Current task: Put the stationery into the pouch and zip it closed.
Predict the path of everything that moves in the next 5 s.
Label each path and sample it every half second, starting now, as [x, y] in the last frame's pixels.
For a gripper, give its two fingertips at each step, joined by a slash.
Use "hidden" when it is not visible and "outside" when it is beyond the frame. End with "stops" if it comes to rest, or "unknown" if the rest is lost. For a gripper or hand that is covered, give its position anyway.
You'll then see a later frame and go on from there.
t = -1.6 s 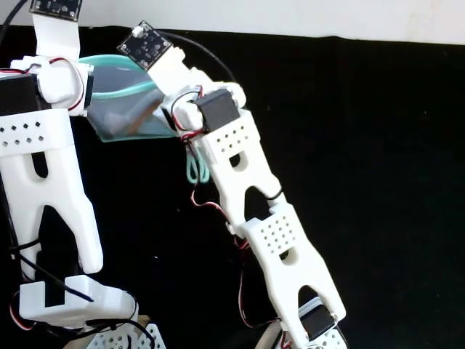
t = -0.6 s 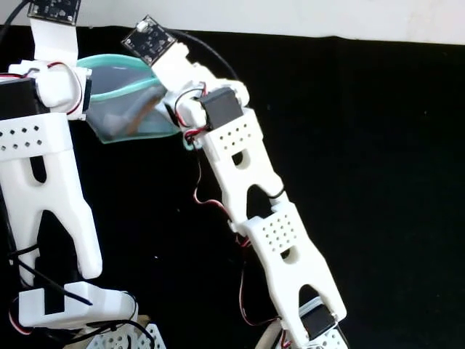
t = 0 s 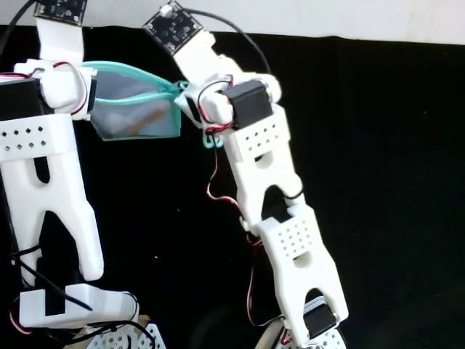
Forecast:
translucent pouch with teal zipper: [131, 101] [138, 101] [146, 102] [155, 109] [151, 108] [154, 108] [168, 111] [177, 122] [169, 139] [174, 149] [174, 149]
left gripper: [78, 95]/[82, 95] [83, 95]/[88, 95] [89, 90]/[99, 90] [94, 65]/[131, 63] [78, 63]/[123, 61] [86, 96]/[126, 96] [93, 111]/[134, 113] [104, 106]/[145, 108] [112, 105]/[149, 107] [97, 107]/[133, 106] [62, 114]/[103, 109]
right gripper: [179, 90]/[185, 85] [173, 86]/[179, 80] [169, 83]/[175, 76] [171, 81]/[177, 74] [166, 75]/[173, 68] [166, 64]/[173, 57] [170, 58]/[179, 50] [164, 71]/[174, 62] [139, 91]/[149, 82] [133, 96]/[142, 88] [132, 97]/[141, 89]

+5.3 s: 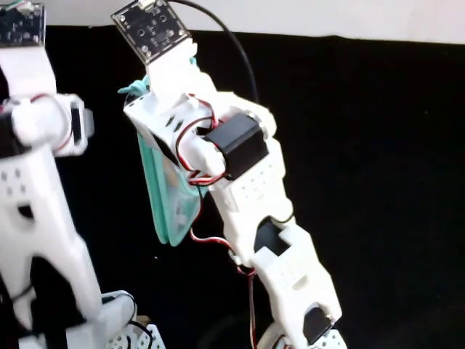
translucent pouch with teal zipper: [174, 149] [174, 148] [175, 147] [176, 146] [178, 143] [181, 140] [179, 139] [175, 139] stops
left gripper: [45, 115]/[92, 110] [65, 123]/[115, 122] [85, 130]/[138, 134] [105, 138]/[161, 146] [115, 138]/[163, 145] [125, 138]/[166, 143] [126, 133]/[161, 138] [121, 123]/[151, 131] [123, 118]/[148, 128] [137, 120]/[155, 130] [150, 121]/[161, 132]
right gripper: [132, 97]/[141, 89] [133, 95]/[143, 87] [135, 93]/[144, 85] [137, 91]/[146, 83] [148, 85]/[157, 77] [159, 79]/[168, 72] [159, 79]/[169, 73] [152, 84]/[161, 77] [150, 86]/[159, 79] [155, 84]/[164, 77] [160, 82]/[169, 76]

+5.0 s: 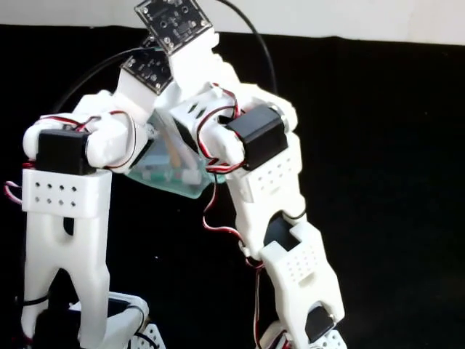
translucent pouch with teal zipper: [175, 139] [187, 135] [191, 131] [159, 151] [147, 164] [149, 154] [177, 137] [198, 125] [194, 122] [181, 126] [168, 130]
left gripper: [150, 121]/[161, 132] [154, 137]/[164, 147] [134, 145]/[154, 155] [100, 142]/[139, 156] [89, 149]/[150, 156] [76, 148]/[141, 151] [74, 140]/[134, 142] [74, 139]/[132, 140] [74, 139]/[132, 140] [69, 139]/[125, 140] [65, 139]/[116, 138]
right gripper: [160, 82]/[169, 76] [177, 75]/[187, 68] [175, 75]/[185, 68] [144, 100]/[155, 91] [142, 108]/[152, 100] [142, 103]/[154, 94] [185, 80]/[197, 71] [199, 66]/[210, 60] [185, 67]/[196, 61] [165, 77]/[175, 70] [144, 87]/[154, 80]

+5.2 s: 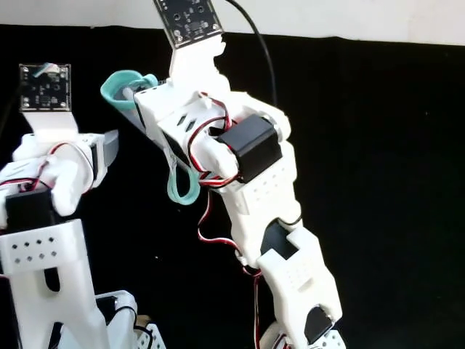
translucent pouch with teal zipper: [168, 132] [137, 142] [158, 161] stops
left gripper: [69, 133]/[118, 130] [77, 110]/[108, 104] [91, 123]/[116, 125] [100, 133]/[125, 135] [79, 134]/[113, 135] [55, 136]/[110, 134] [52, 160]/[117, 162] [78, 177]/[141, 185] [83, 162]/[141, 171] [81, 154]/[138, 162] [78, 146]/[134, 153]
right gripper: [139, 89]/[149, 83] [129, 95]/[139, 88] [117, 107]/[127, 100] [118, 116]/[128, 108] [113, 117]/[124, 110] stops

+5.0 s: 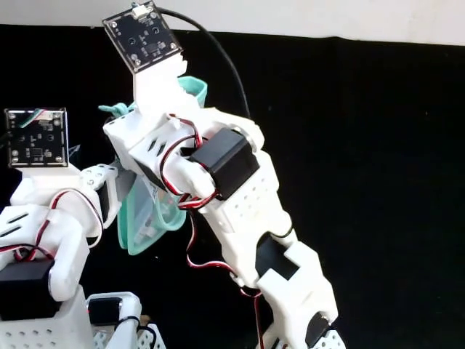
translucent pouch with teal zipper: [158, 164] [153, 166] [145, 167] [137, 172] [133, 187] [135, 198] [127, 201] [120, 203] [121, 199] [121, 191] [121, 190]
left gripper: [78, 146]/[134, 153] [91, 136]/[139, 144] [104, 132]/[137, 137] [118, 137]/[128, 140] [128, 140]/[136, 143] [141, 141]/[149, 144] [132, 138]/[142, 141] [122, 131]/[134, 135] [120, 124]/[136, 129] stops
right gripper: [112, 118]/[122, 111] [106, 121]/[116, 113] [110, 120]/[120, 112] [124, 108]/[134, 100] [144, 87]/[154, 80] [168, 77]/[176, 71] [171, 68]/[180, 62] [173, 58]/[184, 50] [177, 55]/[187, 47] [171, 60]/[182, 54] [171, 60]/[181, 54]

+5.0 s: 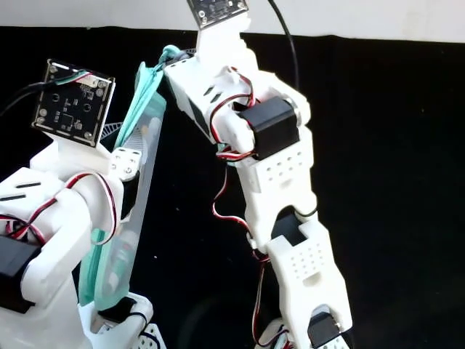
translucent pouch with teal zipper: [121, 190] [138, 184] [176, 135] [181, 132] [174, 132] [167, 131] [182, 135] [197, 138] [200, 140] [195, 139] [195, 139]
left gripper: [121, 123]/[136, 128] [141, 139]/[153, 144] [162, 156]/[173, 160] [163, 152]/[176, 157] [151, 132]/[163, 135] [138, 111]/[150, 113] [152, 102]/[164, 105] [166, 93]/[178, 97] [161, 86]/[173, 90] [117, 79]/[129, 80] [87, 79]/[100, 79]
right gripper: [171, 60]/[181, 54] [193, 53]/[204, 46] [216, 44]/[229, 36] [195, 57]/[207, 48] [194, 59]/[205, 50] [193, 60]/[204, 52] [189, 66]/[200, 59] [186, 72]/[196, 66] [180, 77]/[190, 70] stops

